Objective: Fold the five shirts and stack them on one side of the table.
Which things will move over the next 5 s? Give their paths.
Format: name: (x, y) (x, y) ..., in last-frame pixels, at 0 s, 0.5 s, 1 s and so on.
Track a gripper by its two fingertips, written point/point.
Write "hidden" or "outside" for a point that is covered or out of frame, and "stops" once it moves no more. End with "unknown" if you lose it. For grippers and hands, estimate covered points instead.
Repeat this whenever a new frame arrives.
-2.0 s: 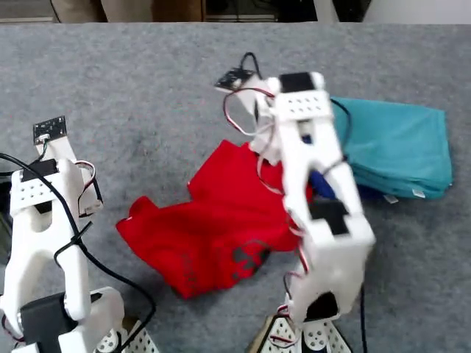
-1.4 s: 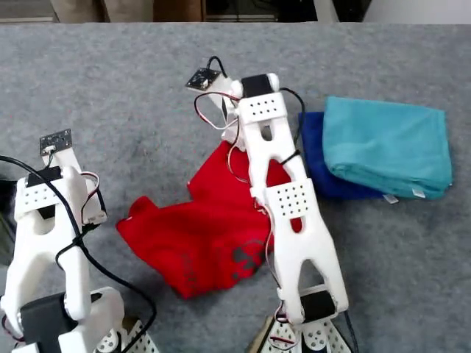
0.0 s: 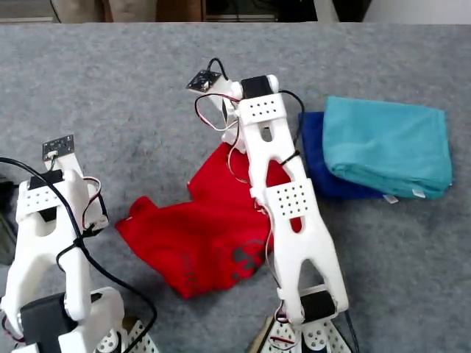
red shirt: (221, 219) (227, 208) (237, 193) (256, 172) (256, 172) (256, 172) (250, 169) (227, 146) (209, 130) (213, 158) (216, 186)
left gripper: (90, 232)/(107, 224) (89, 228)/(106, 220) (89, 219)/(108, 210) (104, 193)/(126, 181) (142, 181)/(163, 171) (154, 179)/(166, 172) (146, 162)/(154, 158) (107, 125)/(113, 120) (33, 117)/(38, 112) (0, 161)/(4, 156) (4, 203)/(8, 198)
right gripper: (241, 151)/(247, 147) (264, 118)/(270, 115) (290, 88)/(296, 84) (320, 67)/(327, 64) (320, 66)/(327, 63) (319, 66)/(327, 63) (319, 66)/(327, 63) (319, 42)/(327, 39) (327, 14)/(338, 10) (327, 15)/(341, 11) (305, 26)/(320, 20)

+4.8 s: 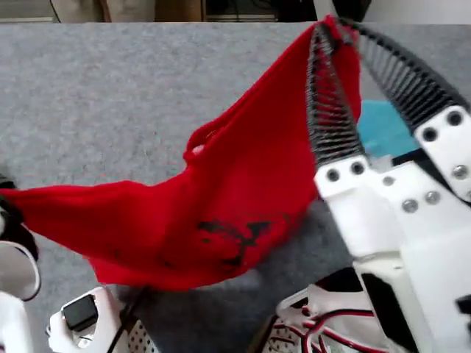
red shirt: (219, 188) (212, 184) (177, 143) (144, 239) (136, 244) (136, 246) (146, 244) (164, 229) (179, 206) (183, 201) (183, 201)
left gripper: (0, 196)/(4, 191) (9, 212)/(14, 207) (0, 192)/(3, 187) (1, 194)/(7, 189) (28, 200)/(34, 196) (44, 213)/(50, 209) (51, 222)/(57, 218) (62, 223)/(67, 218) (83, 222)/(88, 218) stops
right gripper: (321, 25)/(339, 21) (280, 26)/(293, 19) (261, 0)/(283, 0) (386, 0)/(419, 0) (222, 92)/(247, 72) (180, 219)/(199, 199) (201, 220)/(207, 214) (222, 193)/(228, 188) (239, 163)/(246, 159) (232, 177)/(249, 161) (201, 248)/(210, 227)

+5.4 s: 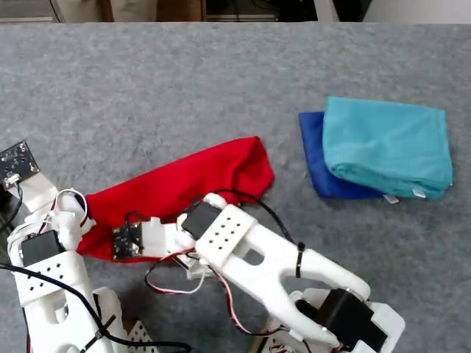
red shirt: (183, 201) (183, 201) (183, 201) (183, 201) (183, 201) (183, 200) (184, 196) (187, 184) (191, 159) (209, 140) (221, 169)
left gripper: (85, 221)/(91, 217) (85, 221)/(91, 217) (85, 221)/(91, 217) (86, 222)/(91, 218) (86, 223)/(91, 218) (86, 223)/(91, 218) (86, 223)/(91, 218) (81, 218)/(87, 213) (58, 194)/(64, 188) (11, 182)/(17, 176) (0, 193)/(2, 188)
right gripper: (188, 265)/(196, 243) (194, 260)/(200, 242) (195, 257)/(202, 242) (196, 255)/(200, 245) (197, 254)/(201, 247) (199, 247)/(204, 241) (199, 218)/(205, 212) (202, 166)/(208, 158) (229, 74)/(236, 62) (306, 21)/(324, 10) (321, 49)/(336, 31)

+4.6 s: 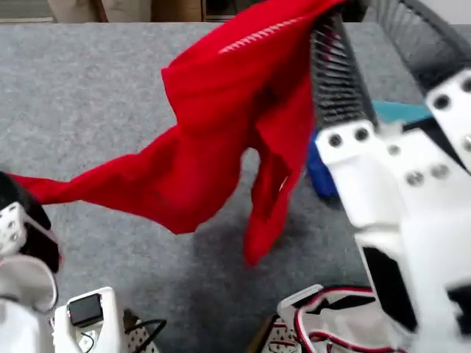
red shirt: (213, 136) (217, 174) (197, 190) (173, 166) (173, 149) (177, 147) (175, 140) (173, 132) (171, 126) stops
left gripper: (1, 180)/(7, 174) (0, 189)/(3, 184) (5, 164)/(11, 158) (20, 107)/(26, 102) (27, 79)/(33, 74) (49, 98)/(56, 94) (43, 65)/(50, 62) (42, 46)/(48, 42) (46, 48)/(53, 45) stops
right gripper: (324, 12)/(344, 1) (308, 59)/(321, 42) (248, 91)/(256, 76) (213, 44)/(222, 37) (200, 21)/(208, 16) (214, 29)/(222, 25) (213, 28)/(221, 24) (213, 14)/(220, 10) (216, 10)/(223, 5) stops

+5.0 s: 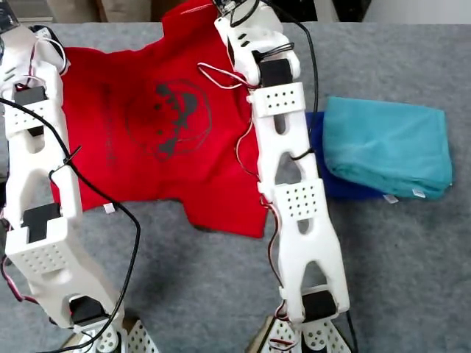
red shirt: (171, 126) (171, 116) (171, 122) (174, 138) (175, 143) (174, 146) (172, 148) (171, 150) stops
left gripper: (46, 48)/(53, 44) (46, 46)/(53, 43) (56, 62)/(62, 58) (63, 112)/(69, 109) (69, 148)/(75, 145) (69, 167)/(75, 164) (65, 180)/(71, 177) (50, 173)/(61, 168) (22, 137)/(42, 129) (66, 132)/(84, 121) (67, 134)/(83, 122)
right gripper: (218, 10)/(225, 5) (218, 9)/(225, 4) (222, 28)/(230, 23) (226, 83)/(233, 78) (231, 99)/(238, 94) (242, 146)/(249, 142) (247, 185)/(254, 181) (248, 191)/(259, 183) (245, 154)/(265, 140) (219, 125)/(238, 112) (244, 119)/(261, 109)

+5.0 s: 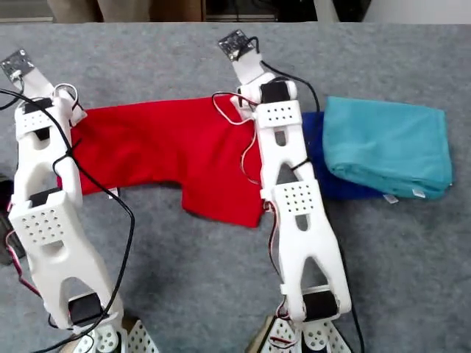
red shirt: (171, 153) (171, 153) (171, 153) (171, 153) (171, 153) (171, 153) (171, 153) (171, 153) (170, 151) (168, 146) (166, 142)
left gripper: (67, 134)/(83, 122) (61, 138)/(77, 128) (54, 149)/(71, 140) (48, 173)/(66, 161) (45, 181)/(62, 169) stops
right gripper: (244, 119)/(261, 109) (235, 116)/(252, 104) (229, 132)/(244, 118) (228, 176)/(239, 158) (225, 207)/(233, 188) (220, 224)/(228, 208) (221, 219)/(228, 208) (223, 211)/(228, 206) (220, 190)/(226, 186) (215, 160)/(220, 155) (211, 143)/(216, 135)

